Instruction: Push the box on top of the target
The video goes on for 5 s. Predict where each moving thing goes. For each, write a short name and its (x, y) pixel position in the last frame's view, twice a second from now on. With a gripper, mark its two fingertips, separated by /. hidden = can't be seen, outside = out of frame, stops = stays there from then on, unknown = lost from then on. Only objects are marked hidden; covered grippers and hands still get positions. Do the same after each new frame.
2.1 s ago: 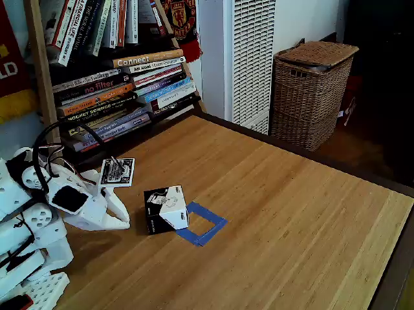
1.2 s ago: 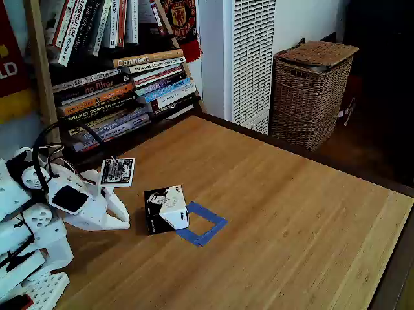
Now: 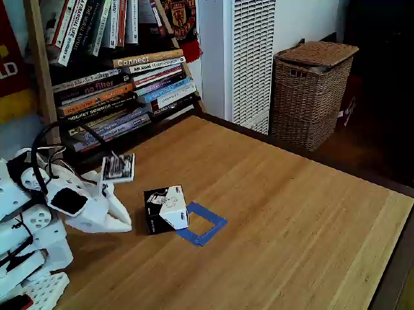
black and white box: (166, 209) (166, 209) (166, 209) (166, 209) (166, 209) (167, 209) (172, 209) (177, 209) (178, 209) (180, 208) (183, 207)
gripper: (133, 224)/(133, 224) (137, 223)/(137, 223) (135, 219)/(135, 219) (123, 212)/(123, 212) (126, 201)/(126, 201) (143, 207)/(143, 207) (152, 210)/(152, 210) (160, 218)/(160, 218) (154, 213)/(154, 213) (162, 215)/(162, 215) (170, 222)/(170, 222)

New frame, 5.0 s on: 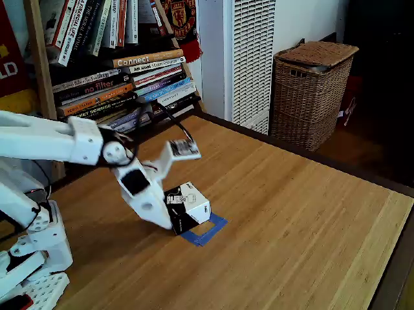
black and white box: (184, 207) (189, 205) (190, 205) (190, 205) (190, 205) (190, 205) (190, 205) (190, 205) (190, 205) stops
gripper: (171, 223)/(171, 224) (183, 224)/(183, 224) (175, 231)/(175, 232) (176, 195)/(176, 195) (170, 173)/(170, 173) (171, 162)/(171, 162) (174, 176)/(174, 176) (165, 191)/(165, 191) (166, 196)/(166, 196) (169, 197)/(169, 197) (174, 197)/(174, 197)

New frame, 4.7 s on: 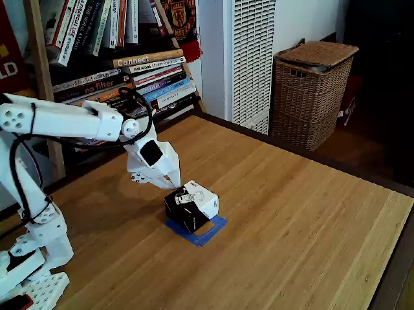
black and white box: (191, 206) (193, 208) (194, 209) (196, 211) stops
gripper: (172, 196)/(172, 196) (175, 199)/(176, 199) (175, 201)/(175, 201) (175, 203)/(175, 203) (175, 204)/(176, 204) (176, 205)/(176, 205) (176, 206)/(176, 206) (171, 183)/(171, 183) (165, 176)/(165, 176) (154, 177)/(154, 177) (143, 189)/(144, 189)

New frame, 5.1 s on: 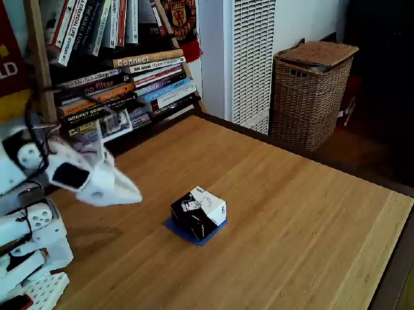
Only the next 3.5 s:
gripper: (141, 195)/(141, 195) (140, 201)/(140, 202) (140, 211)/(140, 211) (128, 221)/(128, 221) stops

